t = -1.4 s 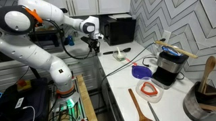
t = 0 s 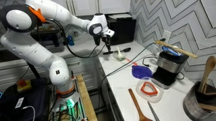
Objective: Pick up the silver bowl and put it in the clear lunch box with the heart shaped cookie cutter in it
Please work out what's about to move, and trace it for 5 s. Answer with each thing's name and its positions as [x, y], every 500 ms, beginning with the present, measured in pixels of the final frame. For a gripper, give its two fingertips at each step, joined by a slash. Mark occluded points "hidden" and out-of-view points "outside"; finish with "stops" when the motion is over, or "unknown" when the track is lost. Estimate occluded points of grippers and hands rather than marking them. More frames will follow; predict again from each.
gripper: [110, 52]/[107, 47] [120, 51]/[119, 45] [125, 51]/[127, 44] [136, 51]/[141, 43] [137, 50]/[143, 41] [149, 53]/[160, 43] [155, 58]/[169, 48] [155, 55]/[165, 48] [160, 53]/[166, 49] [162, 53]/[166, 49] [164, 55]/[167, 53]

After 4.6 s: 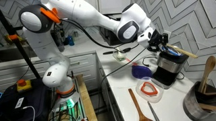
silver bowl: [172, 52] [172, 52] [175, 53] [173, 56] [170, 60] [166, 64] [158, 69] [151, 76] [148, 80] [149, 81] [151, 87]
light wooden spatula: [176, 49] [176, 49] [177, 49] [174, 53] [172, 57] [168, 61] [160, 67] [153, 74] [148, 77] [149, 77] [150, 84]
blue and white utensil: [170, 51] [171, 51] [171, 50] [168, 54] [164, 58] [160, 62] [152, 68] [146, 75] [143, 79] [145, 80] [146, 87]
gripper: [163, 53]/[166, 50] [165, 55]/[166, 54] [167, 53]/[167, 53] [172, 52]/[172, 52] [167, 58]/[167, 58] [152, 64]/[152, 63] [146, 70]/[147, 70] [140, 78]/[140, 78] [138, 82]/[138, 82] [141, 83]/[141, 82] [142, 89]/[142, 89]

